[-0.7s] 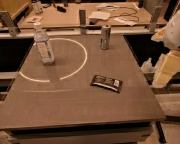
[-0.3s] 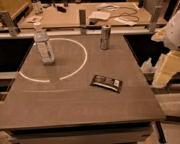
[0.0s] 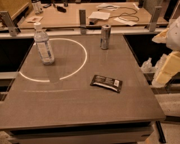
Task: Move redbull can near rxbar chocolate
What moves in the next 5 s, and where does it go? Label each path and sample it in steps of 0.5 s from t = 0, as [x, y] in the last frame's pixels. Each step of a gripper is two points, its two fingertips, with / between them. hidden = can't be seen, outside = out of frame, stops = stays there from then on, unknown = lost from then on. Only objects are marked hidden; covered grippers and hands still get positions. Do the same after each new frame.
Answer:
robot gripper: [157, 85]/[154, 40] [164, 87]/[166, 49] [169, 85]/[170, 49] [171, 80]/[170, 46] [171, 74]/[170, 43] [160, 66]/[166, 38] [148, 57]/[161, 31] [137, 50]/[156, 27] [129, 46]/[147, 25] [123, 44]/[140, 24] [121, 43]/[138, 23]

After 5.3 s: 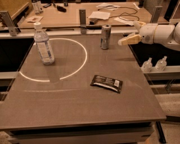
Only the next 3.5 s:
silver Red Bull can: [105, 37] [105, 37] [105, 37] [105, 37] [104, 38] [85, 48] [70, 51] [62, 50]
robot gripper: [119, 43]/[135, 23] [115, 44]/[129, 23] [110, 47]/[121, 26] [105, 49]/[113, 29] [101, 51]/[107, 32] [99, 46]/[100, 39] [97, 44]/[97, 41] [95, 44]/[96, 41]

